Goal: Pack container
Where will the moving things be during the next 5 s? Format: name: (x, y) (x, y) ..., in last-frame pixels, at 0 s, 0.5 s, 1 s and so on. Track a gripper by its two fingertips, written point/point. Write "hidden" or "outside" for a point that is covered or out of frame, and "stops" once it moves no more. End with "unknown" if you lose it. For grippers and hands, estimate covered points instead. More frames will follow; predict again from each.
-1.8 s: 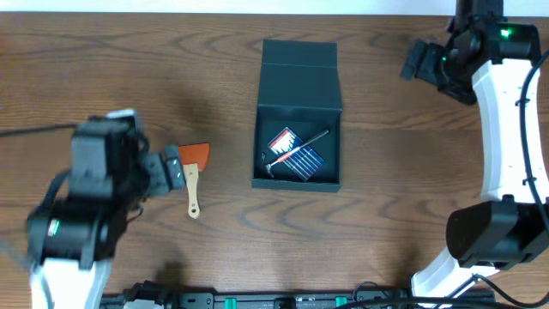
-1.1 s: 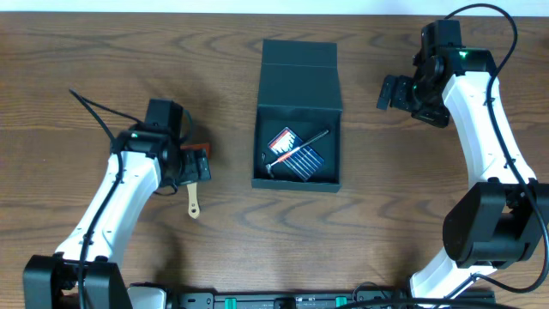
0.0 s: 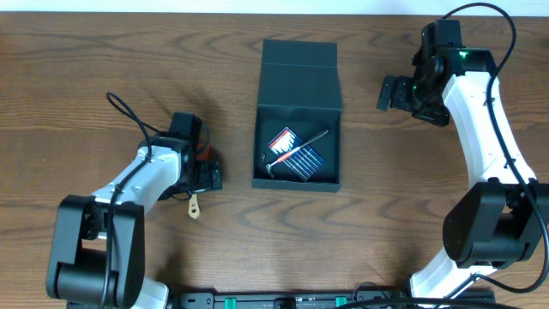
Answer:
orange scraper with wooden handle: (194, 173) (194, 173) (194, 173) (194, 172) (194, 171) (198, 126) (251, 97) (302, 138) (305, 154) (304, 160) (304, 163)
robot's left gripper: (176, 191)/(214, 185) (179, 191)/(211, 186) (188, 190)/(203, 187) (194, 188)/(196, 188) (194, 189)/(196, 189) (187, 136)/(190, 136) (249, 120)/(252, 122) (281, 150)/(282, 152) (285, 162)/(286, 164) (286, 164)/(287, 166) (282, 152)/(293, 178)

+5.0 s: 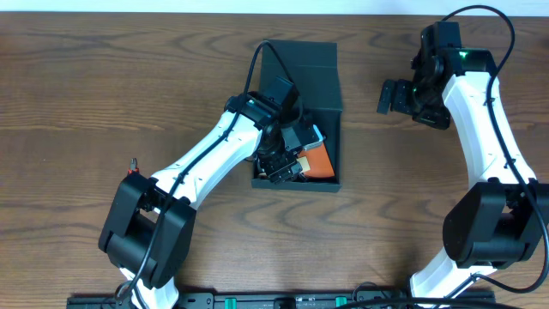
robot's left gripper: (282, 152)/(293, 178) (259, 142)/(279, 170) (80, 126)/(136, 124) (108, 171)/(152, 165) (126, 176)/(166, 170) (137, 177)/(175, 172) (142, 189)/(179, 185) (140, 183)/(176, 176) (142, 185)/(168, 178) (144, 186)/(162, 181) (146, 186)/(157, 182)

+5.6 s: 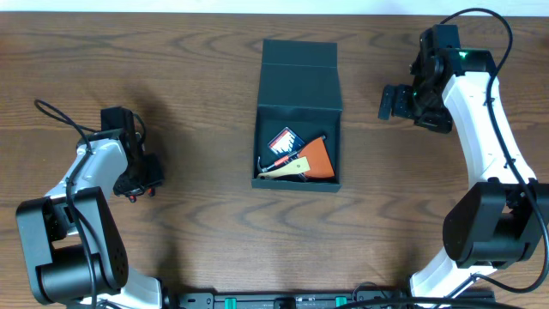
red-handled pliers: (137, 179) (135, 181) (134, 184) hidden hidden hidden hidden hidden hidden (292, 157) (292, 157)
robot's left gripper: (143, 187)/(156, 183) (142, 190)/(152, 186) (147, 189)/(148, 189) (163, 172)/(164, 172) (250, 154)/(250, 154) (290, 163)/(290, 164) (287, 164)/(287, 164) (283, 151)/(288, 173) (280, 144)/(290, 176) (270, 124)/(287, 159) (230, 102)/(246, 105)
robot's right gripper: (383, 116)/(425, 126) (383, 116)/(425, 127) (383, 116)/(426, 126) (384, 114)/(426, 124) (384, 114)/(426, 124) (384, 115)/(426, 125) (384, 116)/(427, 125) (384, 117)/(427, 125) (384, 117)/(427, 125) (384, 117)/(427, 124) (390, 114)/(390, 114)

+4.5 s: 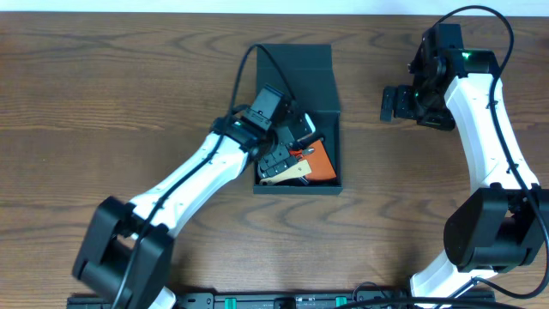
robot's left gripper: (270, 124)/(287, 159) (230, 102)/(246, 105) (216, 77)/(216, 77) (242, 88)/(243, 88) (240, 75)/(241, 75) (207, 74)/(208, 74) (208, 82)/(209, 81) (225, 90)/(225, 90) (233, 89)/(234, 89) (238, 98)/(239, 98) (253, 95)/(253, 95)
robot's right gripper: (384, 117)/(427, 124) (390, 114)/(390, 114) (378, 96)/(378, 96) (367, 103)/(367, 103) (367, 99)/(369, 99) (373, 60)/(374, 60) (372, 63)/(372, 63) (359, 88)/(359, 88) (345, 94)/(345, 94) (344, 98)/(344, 98) (340, 98)/(340, 98)

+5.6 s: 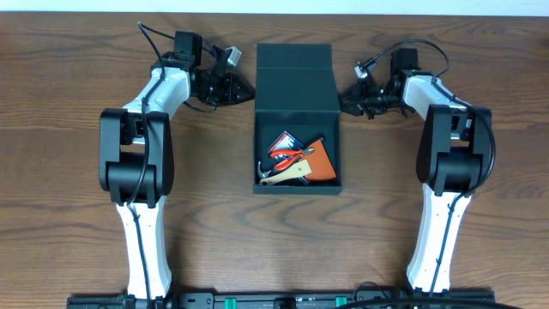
dark box with hinged lid: (297, 119) (297, 119) (297, 119) (297, 118) (298, 117) (298, 117) (298, 117) (298, 117) (299, 116) (299, 114) (299, 106)
robot's left gripper: (252, 95)/(253, 95) (253, 92)/(253, 92) (254, 92)/(254, 92) (254, 90)/(254, 90) (254, 86)/(254, 86) (254, 86)/(254, 86) (253, 89)/(253, 89) (252, 90)/(252, 90) (255, 95)/(255, 95) (263, 89)/(263, 89) (263, 83)/(264, 83)
robot's right gripper: (331, 104)/(331, 104) (330, 100)/(330, 100) (334, 83)/(334, 83) (334, 74)/(334, 74) (332, 56)/(332, 56) (324, 60)/(324, 60) (349, 80)/(349, 80) (342, 90)/(342, 90) (338, 92)/(338, 92) (332, 86)/(332, 86) (327, 81)/(327, 81)

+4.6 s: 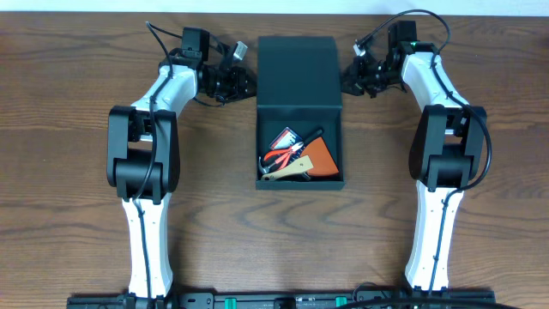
dark box with hinged lid: (299, 113) (299, 104) (298, 99) (297, 96) (298, 97) (296, 118) (297, 145) (297, 150) stops
robot's left gripper: (263, 89)/(263, 89) (263, 82)/(263, 82) (263, 76)/(263, 76) (260, 78)/(261, 78) (260, 74)/(260, 74) (256, 73)/(256, 73) (250, 102)/(250, 102) (202, 99)/(202, 99) (205, 103)/(206, 103) (231, 110)/(232, 111) (247, 120)/(247, 121)
robot's right gripper: (331, 85)/(331, 85) (327, 83)/(327, 83) (331, 82)/(331, 82) (333, 88)/(333, 88) (333, 85)/(333, 85) (334, 92)/(334, 92) (347, 94)/(347, 94) (338, 94)/(338, 94) (331, 115)/(331, 115) (336, 110)/(336, 110) (342, 135)/(342, 135)

